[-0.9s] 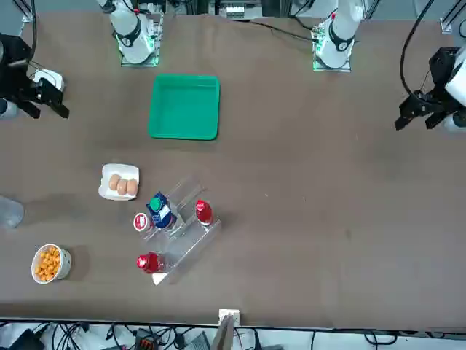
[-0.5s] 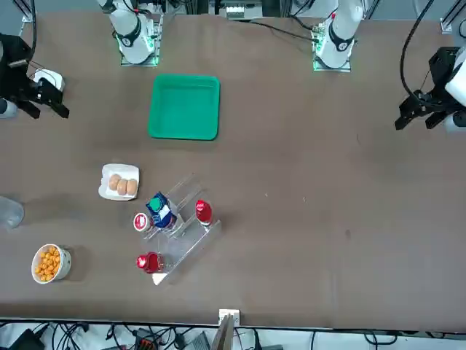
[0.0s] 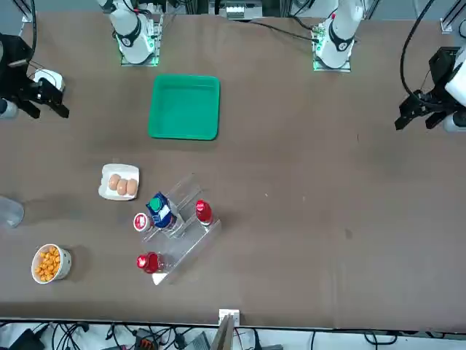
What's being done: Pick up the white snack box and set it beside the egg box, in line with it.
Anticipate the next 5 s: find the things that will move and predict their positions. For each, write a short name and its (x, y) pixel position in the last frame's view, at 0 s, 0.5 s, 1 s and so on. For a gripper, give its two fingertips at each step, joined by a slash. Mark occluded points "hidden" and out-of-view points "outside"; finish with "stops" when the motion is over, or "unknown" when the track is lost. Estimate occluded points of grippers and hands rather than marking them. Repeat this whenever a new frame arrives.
white snack box: (48, 84) (48, 84) (48, 84) (48, 84) (48, 84) (48, 84) (48, 84) (42, 84) (34, 85) (17, 101) (44, 160)
left gripper: (67, 117)/(38, 117) (62, 92)/(36, 88) (47, 88)/(29, 89) (46, 91)/(32, 91) (54, 91)/(41, 90) (59, 93)/(47, 92) (64, 94)/(52, 93) (57, 93)/(46, 91) (47, 90)/(36, 87) (32, 109)/(22, 102) (61, 165)/(48, 162)

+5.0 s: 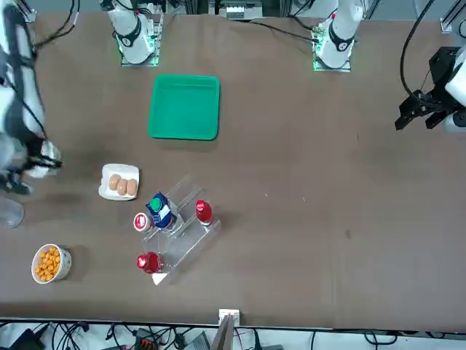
white snack box: (44, 160) (60, 172) (71, 177) stops
left gripper: (61, 165)/(48, 162) (78, 178)/(64, 175) (89, 183)/(74, 181) (91, 181)/(76, 179) (89, 179)/(75, 178) (87, 178)/(73, 177) (82, 163)/(64, 163) (71, 135)/(48, 135) (74, 122)/(46, 122) (76, 117)/(47, 118) (69, 112)/(41, 112)

